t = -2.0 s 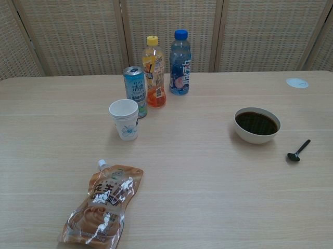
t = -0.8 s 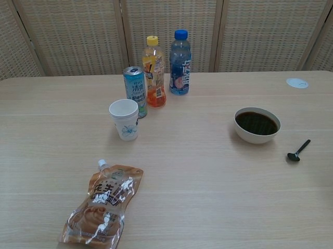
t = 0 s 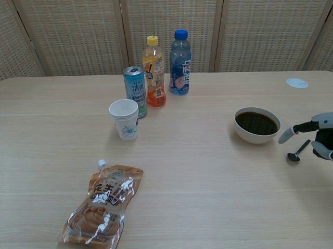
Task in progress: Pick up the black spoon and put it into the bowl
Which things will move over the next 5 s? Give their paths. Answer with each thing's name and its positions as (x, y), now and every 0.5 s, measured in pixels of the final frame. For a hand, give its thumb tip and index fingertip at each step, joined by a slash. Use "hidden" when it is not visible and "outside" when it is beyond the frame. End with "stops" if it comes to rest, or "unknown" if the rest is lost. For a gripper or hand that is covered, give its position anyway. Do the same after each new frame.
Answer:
black plastic spoon: (299, 151) (299, 151) (299, 151) (298, 151) (298, 151) (299, 151) (300, 153) (310, 160) (325, 172) stops
right robot hand: (312, 143)/(279, 142) (314, 150)/(286, 150) (317, 155)/(290, 155) (324, 160)/(299, 158) (332, 160)/(312, 157) (332, 156)/(310, 155) (332, 162)/(309, 161) (332, 167)/(318, 164) outside outside (328, 150)/(317, 136)

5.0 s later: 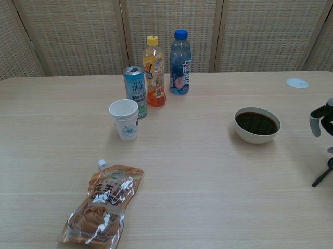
black plastic spoon: (325, 172) (325, 172) (325, 172) (325, 172) (324, 172) (321, 170) (314, 167) (312, 165) (313, 158) (288, 128) (253, 114)
right robot hand: (328, 150)/(317, 136) (322, 169)/(310, 157) (320, 182)/(309, 172) (320, 186)/(311, 176) (318, 184)/(311, 177) (314, 180)/(309, 178) (313, 179)/(309, 177) (311, 176)/(308, 175) (307, 167)/(303, 165) (280, 135)/(276, 131) (241, 106)/(238, 102)

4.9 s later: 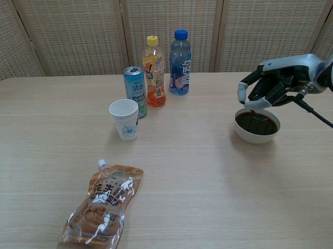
black plastic spoon: (256, 113) (239, 119) (250, 123) (249, 120) (251, 125) (247, 122) (252, 121) (254, 119) (250, 124) (248, 128) (248, 128)
right robot hand: (245, 105)/(242, 102) (224, 108)/(222, 105) (236, 116)/(234, 112) (236, 111)/(234, 108) (236, 118)/(234, 115) (233, 117)/(231, 114) (239, 116)/(237, 112) (240, 115)/(238, 112) (241, 117)/(233, 107) (247, 103)/(234, 87) (294, 76)/(284, 50)

